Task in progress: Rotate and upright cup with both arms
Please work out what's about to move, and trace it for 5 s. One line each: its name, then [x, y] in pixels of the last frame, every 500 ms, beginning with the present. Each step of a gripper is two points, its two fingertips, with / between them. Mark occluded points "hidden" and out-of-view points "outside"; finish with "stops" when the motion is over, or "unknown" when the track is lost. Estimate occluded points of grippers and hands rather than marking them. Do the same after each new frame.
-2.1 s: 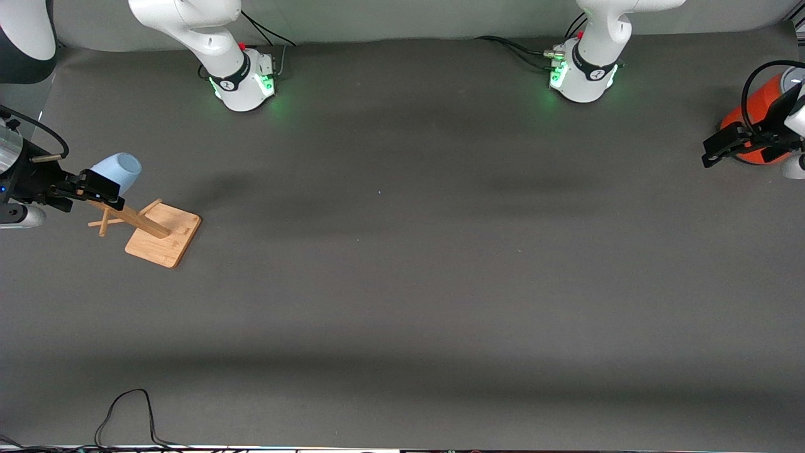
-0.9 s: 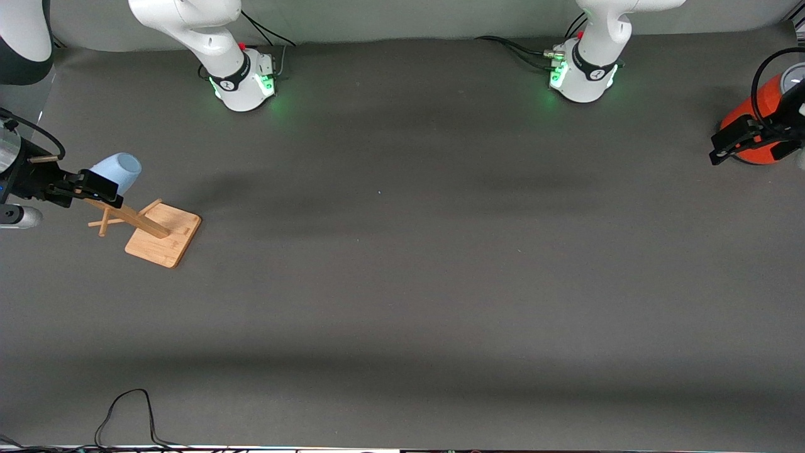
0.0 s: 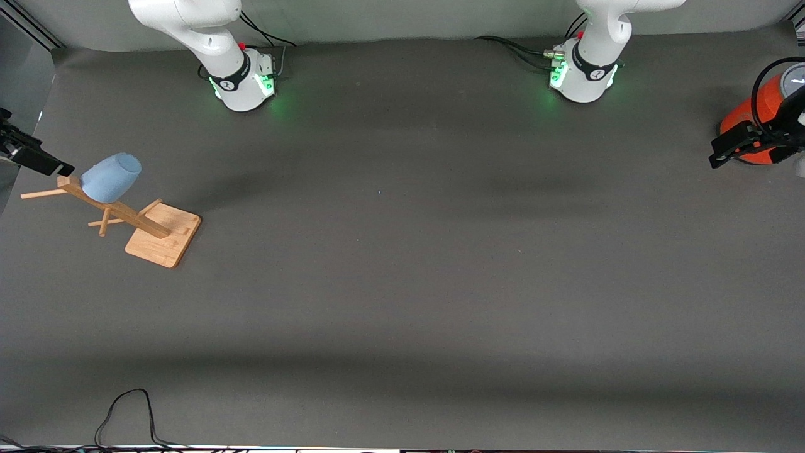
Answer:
light blue cup: [111, 177] [111, 177] [111, 177] [111, 177] [111, 178] [113, 179] [127, 168] [178, 151] [254, 153] [322, 168] [383, 182]
robot's left gripper: [714, 163]/[770, 158] [710, 169]/[765, 165] [706, 174]/[761, 170] [703, 176]/[758, 172] stops
robot's right gripper: [40, 147]/[70, 172] [54, 129]/[66, 165] [74, 146]/[83, 181] [103, 164]/[110, 198] [111, 168]/[118, 200] [113, 171]/[119, 198] [119, 162]/[125, 190] [170, 142]/[176, 171] [248, 138]/[253, 168] [335, 167]/[335, 199] [401, 178]/[397, 206]

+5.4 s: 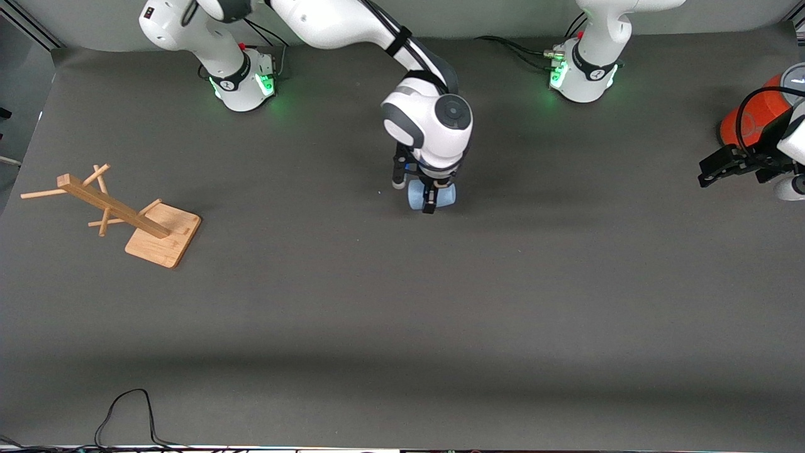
light blue cup: [431, 194] [444, 194] [444, 195] [444, 202] [444, 205] [444, 205] [444, 203] [444, 199] stops
robot's left gripper: [703, 182]/[757, 178] [702, 184]/[755, 180] [702, 184]/[755, 180] [702, 184]/[755, 180] [701, 184]/[755, 181] [699, 185]/[752, 181] [638, 198]/[687, 190] [513, 208]/[556, 197] [448, 197]/[485, 183] [425, 194]/[454, 183] [421, 190]/[448, 180]
robot's right gripper: [428, 184]/[425, 209] [438, 184]/[438, 207] [436, 184]/[436, 211] [443, 184]/[443, 212] [432, 169]/[431, 202] [349, 147]/[360, 187] [208, 141]/[245, 172] [113, 171]/[157, 187] [94, 194]/[136, 206] stops

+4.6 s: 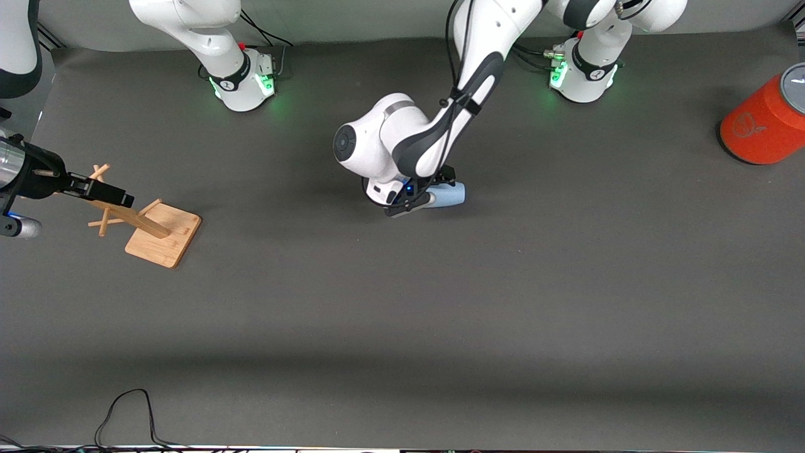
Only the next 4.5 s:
robot's left gripper: [424, 194]/[453, 183] [423, 189]/[447, 180] [441, 187]/[446, 185] [448, 195]/[451, 194] [460, 211]/[463, 211] [458, 206]/[461, 205] [455, 198]/[459, 196] [445, 199]/[469, 188] [458, 202]/[494, 191] [564, 236]/[609, 227]

